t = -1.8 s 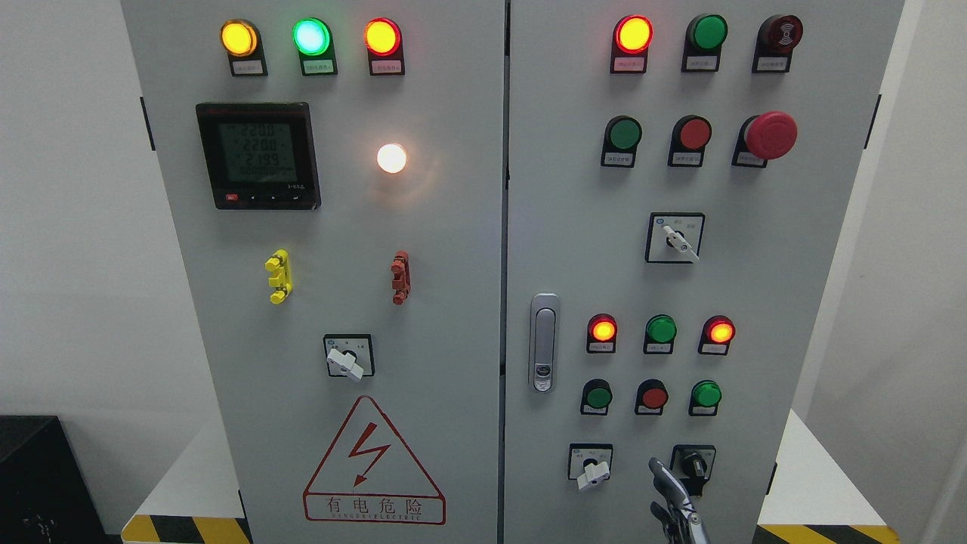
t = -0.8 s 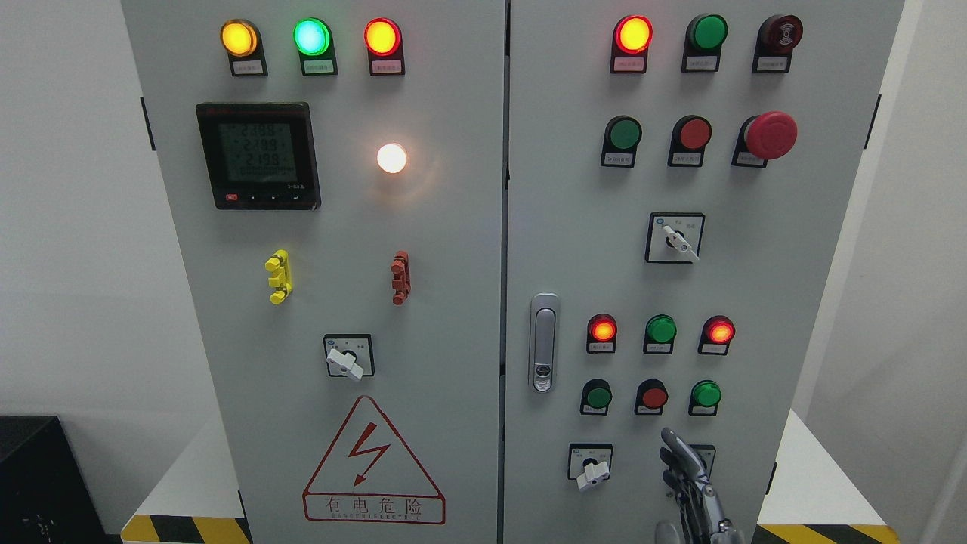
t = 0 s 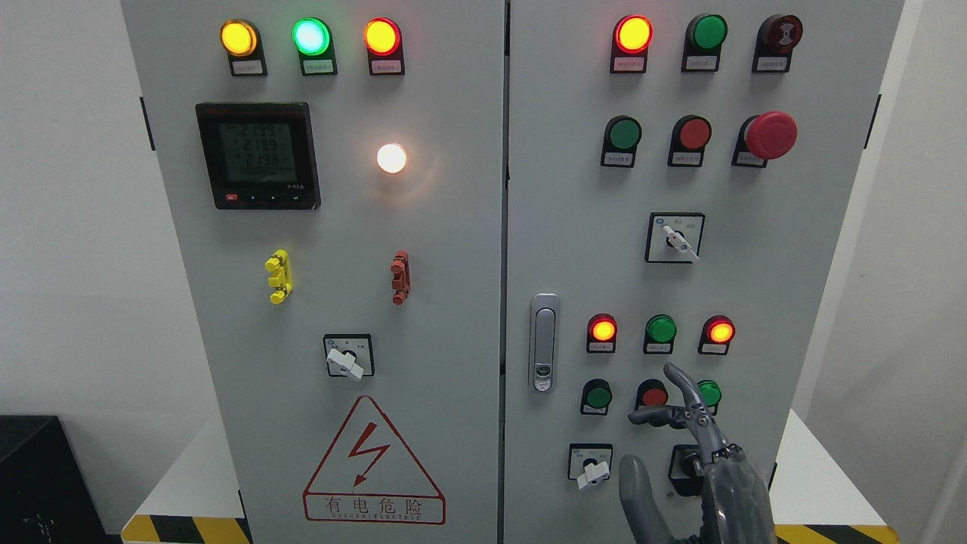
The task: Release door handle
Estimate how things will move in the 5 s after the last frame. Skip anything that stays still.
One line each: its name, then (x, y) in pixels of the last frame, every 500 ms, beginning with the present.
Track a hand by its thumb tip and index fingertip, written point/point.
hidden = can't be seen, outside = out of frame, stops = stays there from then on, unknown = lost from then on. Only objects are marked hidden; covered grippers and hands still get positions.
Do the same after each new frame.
grey robot hand: (629, 459)/(668, 366) (593, 456)/(638, 366) (560, 453)/(601, 363) (533, 442)/(570, 355) (509, 444)/(545, 361) (503, 450)/(540, 367) stops

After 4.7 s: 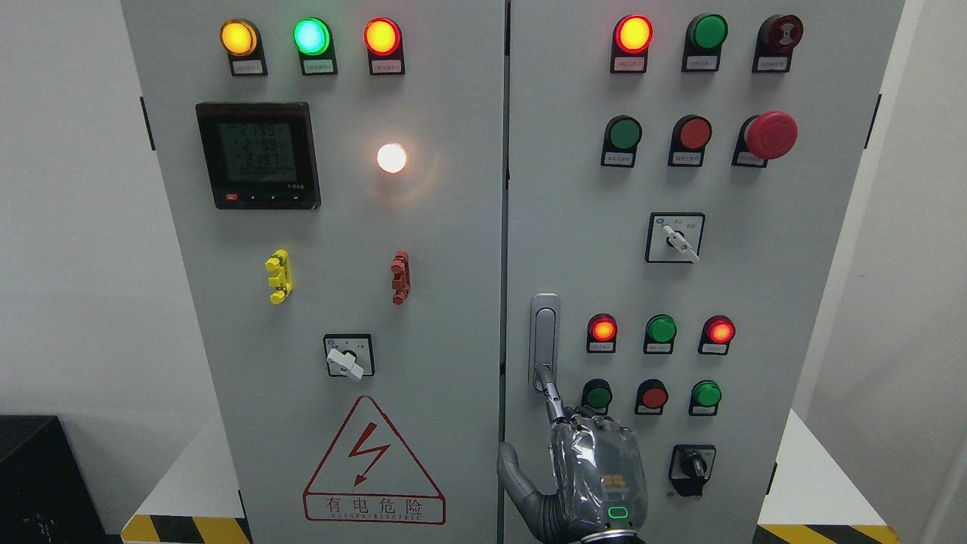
grey robot hand: (506, 446)/(541, 369) (505, 449)/(541, 369) (505, 450)/(541, 369) (506, 452)/(541, 370) (507, 454)/(542, 372) stops

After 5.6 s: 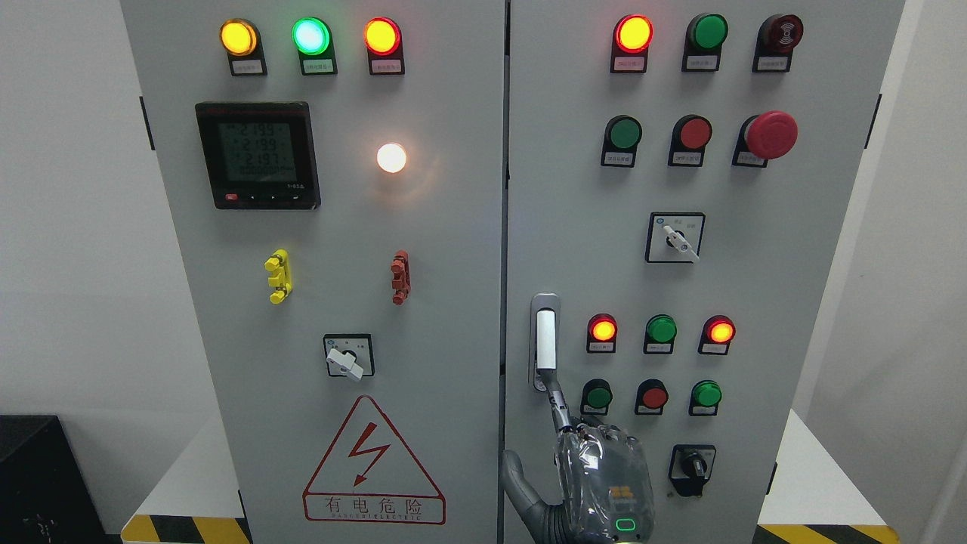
grey robot hand: (511, 453)/(547, 376) (511, 453)/(548, 408) (512, 452)/(548, 441) (509, 436)/(553, 435) (514, 411)/(561, 411) (520, 393)/(566, 392) (525, 380)/(570, 378) (529, 373)/(574, 374) stops

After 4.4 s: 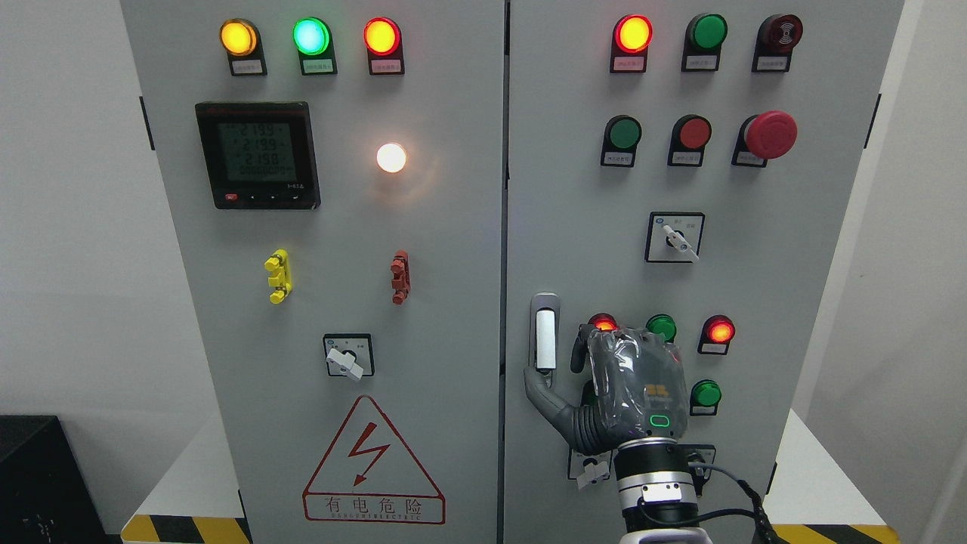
grey robot hand: (530, 369)/(576, 369) (528, 368)/(574, 368) (528, 366)/(572, 368) (530, 364)/(572, 369) (534, 364)/(574, 370) (536, 363)/(577, 370) (539, 361)/(580, 370) (544, 360)/(583, 369) (548, 360)/(588, 367) (554, 358)/(591, 366) (559, 357)/(594, 365)

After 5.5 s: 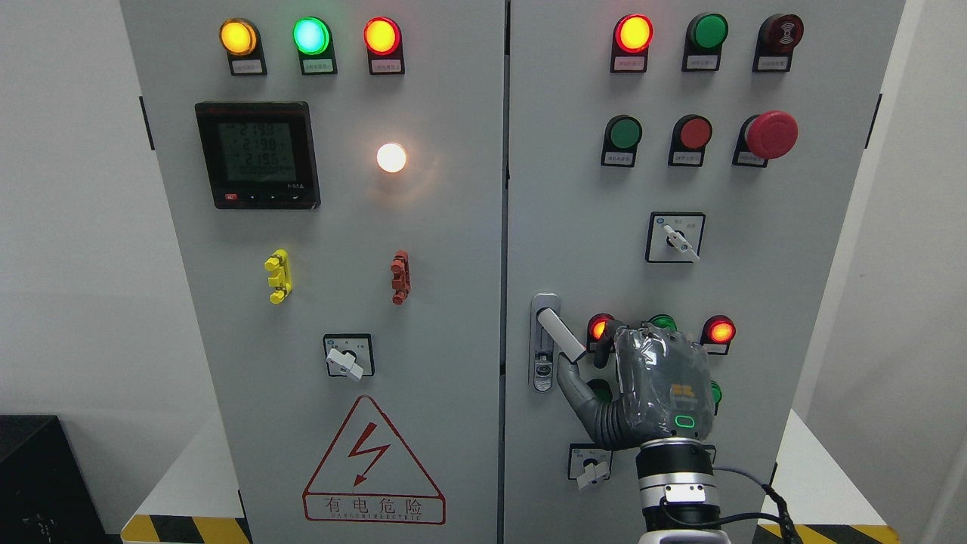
grey robot hand: (564, 357)/(598, 364) (569, 354)/(604, 360) (574, 352)/(609, 356) (577, 348)/(611, 352) (579, 345)/(613, 348) (580, 343)/(613, 346) (580, 343)/(613, 348) (580, 352)/(610, 361) (582, 403)/(610, 400) (626, 428)/(657, 373) (672, 414)/(726, 331)

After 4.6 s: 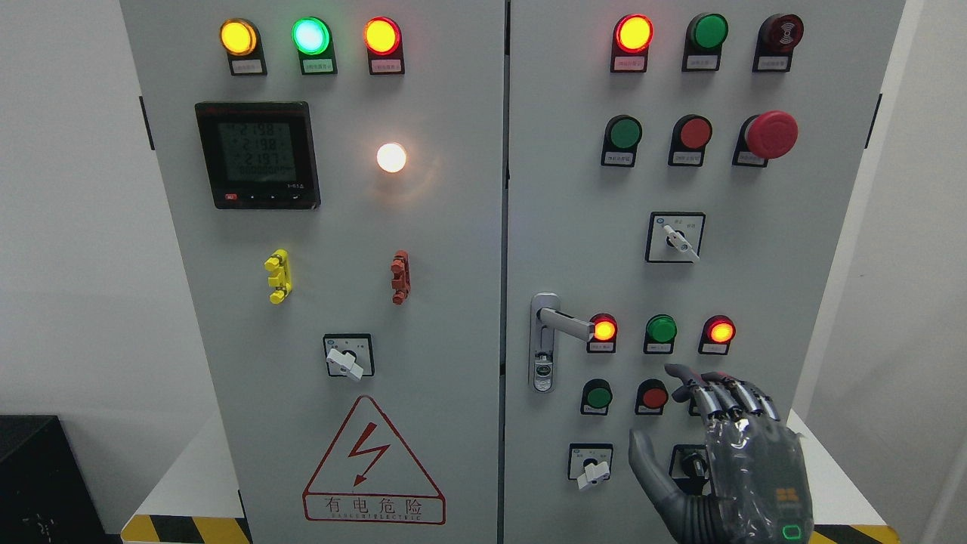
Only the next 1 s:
grey robot hand: (636, 434)/(668, 367) (681, 408)/(742, 320) (699, 400)/(766, 311)

